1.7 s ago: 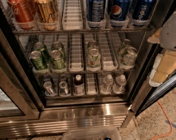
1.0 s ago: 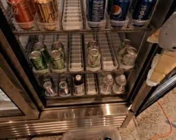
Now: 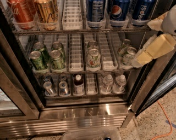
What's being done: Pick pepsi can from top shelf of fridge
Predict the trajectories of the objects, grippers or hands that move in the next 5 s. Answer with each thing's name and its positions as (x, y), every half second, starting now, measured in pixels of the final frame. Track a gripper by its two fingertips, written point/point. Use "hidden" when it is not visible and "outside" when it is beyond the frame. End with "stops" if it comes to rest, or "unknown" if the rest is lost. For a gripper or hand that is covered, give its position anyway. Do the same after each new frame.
robot gripper with yellow fingers: (134, 65)/(148, 24) (125, 64)/(147, 28) (116, 63)/(147, 31) (110, 61)/(146, 33) (109, 56)/(146, 35) (108, 51)/(146, 36) (112, 47)/(150, 37) (115, 44)/(154, 38) (115, 42)/(154, 38) (120, 33)/(162, 36) (123, 24)/(168, 32)

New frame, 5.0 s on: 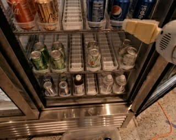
robot gripper with yellow fingers: (123, 24)/(168, 32) (111, 27)/(158, 33) (100, 32)/(151, 35) (94, 35)/(149, 38) (95, 36)/(152, 40) (96, 37)/(154, 41) (96, 37)/(154, 41) (95, 37)/(153, 41) (94, 39)/(150, 44) (92, 39)/(145, 46) (90, 38)/(134, 48)

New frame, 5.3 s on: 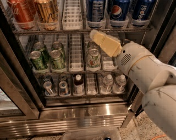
robot gripper with yellow fingers: (92, 33)/(132, 42) (93, 30)/(135, 35) (98, 29)/(144, 29) (98, 31)/(145, 30) (94, 32)/(139, 30) (90, 31)/(135, 27) (89, 29)/(137, 22) (89, 27)/(137, 21) (91, 26)/(139, 20) (94, 25)/(143, 20) (100, 24)/(149, 20)

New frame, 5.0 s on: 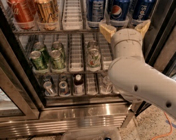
robot gripper with yellow fingers: (100, 24)/(149, 20) (106, 23)/(155, 19) (110, 22)/(153, 17) (111, 20)/(155, 16) (112, 19)/(156, 16) (112, 19)/(157, 17) (112, 19)/(160, 18) (114, 18)/(162, 17) (118, 13)/(164, 14) (125, 11)/(162, 12) (136, 13)/(153, 13)

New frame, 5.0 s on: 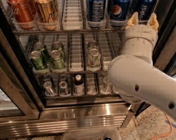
blue Pepsi can: (142, 12) (142, 12) (142, 12) (142, 12) (142, 12) (142, 12) (143, 11) (143, 11) (144, 11) (144, 10) (145, 9)
robot gripper with yellow fingers: (136, 13)/(153, 13) (138, 14)/(159, 15) (137, 13)/(160, 14) (136, 12)/(159, 12) (134, 9)/(156, 10) (132, 7)/(155, 7) (133, 6)/(156, 7) (133, 6)/(156, 6) (133, 6)/(156, 6) (133, 6)/(156, 5) (133, 4)/(157, 4)

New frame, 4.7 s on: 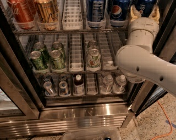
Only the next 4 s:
blue Pepsi can: (144, 10) (145, 8) (147, 5) (149, 3) (152, 1) (156, 1) (161, 2) (161, 3) (155, 4)
robot gripper with yellow fingers: (133, 5)/(156, 5) (134, 3)/(158, 3) (135, 1)/(159, 1) (137, 0)/(161, 0) (139, 0)/(165, 0) (142, 0)/(170, 0) (145, 0)/(175, 0) (143, 0)/(175, 0) (137, 0)/(171, 0)

